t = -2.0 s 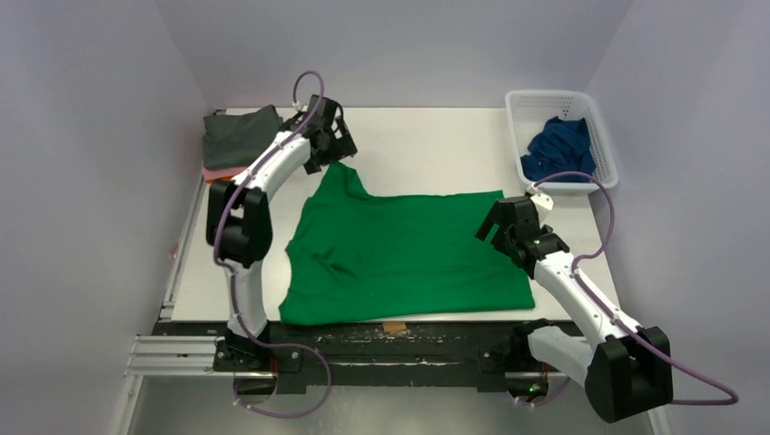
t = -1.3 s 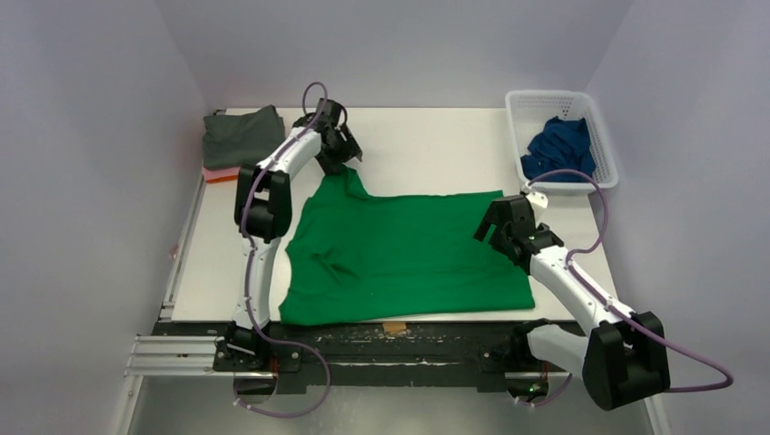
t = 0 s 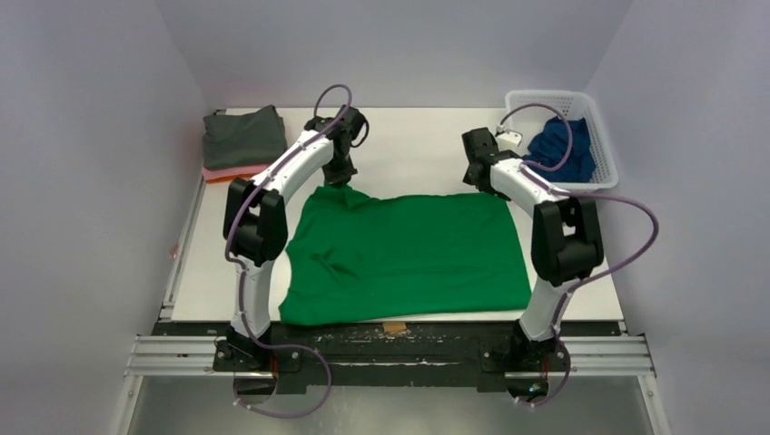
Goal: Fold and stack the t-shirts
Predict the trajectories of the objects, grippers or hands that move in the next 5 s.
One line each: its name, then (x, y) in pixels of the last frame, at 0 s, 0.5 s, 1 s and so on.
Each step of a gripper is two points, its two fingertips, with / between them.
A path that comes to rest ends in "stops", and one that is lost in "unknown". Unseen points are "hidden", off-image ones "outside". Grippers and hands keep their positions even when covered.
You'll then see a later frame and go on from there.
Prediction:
green t-shirt: (404, 255) (405, 256) (406, 259) (408, 263) (409, 267) (409, 270) (409, 272) (415, 263) (421, 243) (419, 216) (404, 216)
robot's left gripper: (339, 186)/(339, 186) (335, 203)/(335, 203) (337, 208)/(337, 208) (334, 219)/(334, 219) (331, 242)/(331, 242) (332, 271)/(337, 270) (327, 290)/(364, 288) (343, 275)/(372, 261) (363, 206)/(387, 187) (372, 164)/(391, 146) (386, 137)/(397, 117)
robot's right gripper: (482, 182)/(508, 193) (484, 183)/(503, 190) (498, 196)/(498, 196) (505, 192)/(505, 192) (508, 200)/(508, 200) (509, 212)/(510, 212) (515, 206)/(546, 227) (451, 231)/(479, 242) (445, 222)/(473, 233) (447, 227)/(476, 236) (389, 275)/(418, 273)

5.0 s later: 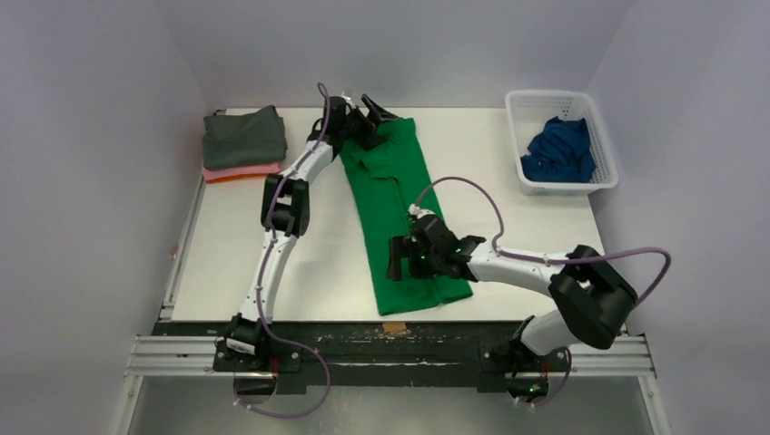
green t-shirt: (403, 216) (390, 217) (387, 217) (387, 217) (386, 221) (384, 224) (382, 211) (381, 195) (381, 189) stops
robot's left gripper: (386, 136)/(397, 117) (379, 117)/(395, 102) (353, 213)/(380, 211) (340, 304)/(363, 301) (352, 303)/(352, 303) (357, 311)/(357, 311) (356, 260)/(356, 260) (352, 208)/(352, 208) (348, 190)/(349, 189) (327, 194)/(353, 178) (330, 252)/(350, 241)
robot's right gripper: (388, 276)/(417, 273) (374, 268)/(405, 261) (404, 287)/(425, 282) (428, 301)/(450, 298) (433, 306)/(434, 306) (429, 311)/(429, 311) (412, 260)/(412, 260) (416, 203)/(416, 203) (413, 183)/(413, 183) (410, 175)/(434, 179) (425, 232)/(439, 235)

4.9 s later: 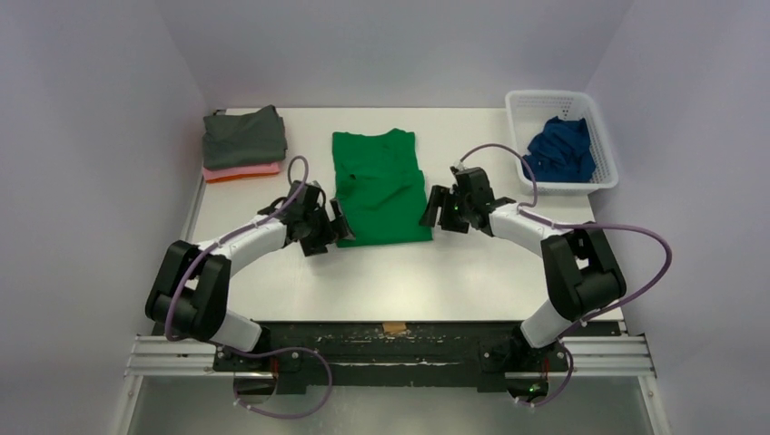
green t-shirt: (381, 189) (381, 189) (376, 204) (369, 227) (364, 226) (362, 216) (362, 209) (362, 210) (365, 210) (355, 194) (319, 158)
robot's left gripper: (328, 249)/(353, 237) (340, 244)/(349, 239) (346, 248)/(346, 248) (334, 270)/(334, 270) (316, 246)/(316, 246) (315, 198)/(315, 198) (307, 187)/(325, 173) (300, 205)/(327, 189) (323, 213)/(342, 202) (331, 193)/(331, 193) (301, 137)/(301, 137)
robot's right gripper: (421, 222)/(439, 226) (423, 234)/(433, 236) (424, 245)/(424, 245) (425, 262)/(425, 262) (414, 221)/(414, 221) (413, 181)/(413, 181) (403, 163)/(415, 167) (410, 185)/(436, 192) (427, 195)/(454, 198) (438, 202)/(466, 205) (444, 200)/(474, 202)

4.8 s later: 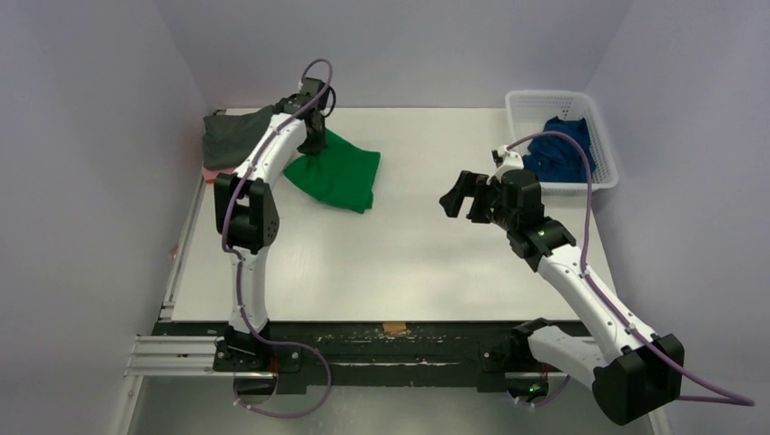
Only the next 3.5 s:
green t-shirt: (333, 169) (297, 139) (266, 116) (251, 115) (247, 127) stops
robot's left gripper: (312, 154)/(312, 154) (278, 112)/(278, 112) (248, 96)/(249, 96) (226, 93)/(226, 93) (193, 111)/(223, 108) (201, 105)/(234, 90) (279, 230)/(310, 222) (276, 258)/(306, 249)
robot's right gripper: (442, 199)/(472, 202) (445, 198)/(475, 201) (443, 201)/(474, 204) (441, 203)/(472, 207) (441, 208)/(471, 213) (452, 195)/(483, 201) (474, 215)/(506, 223) (467, 238)/(498, 244)

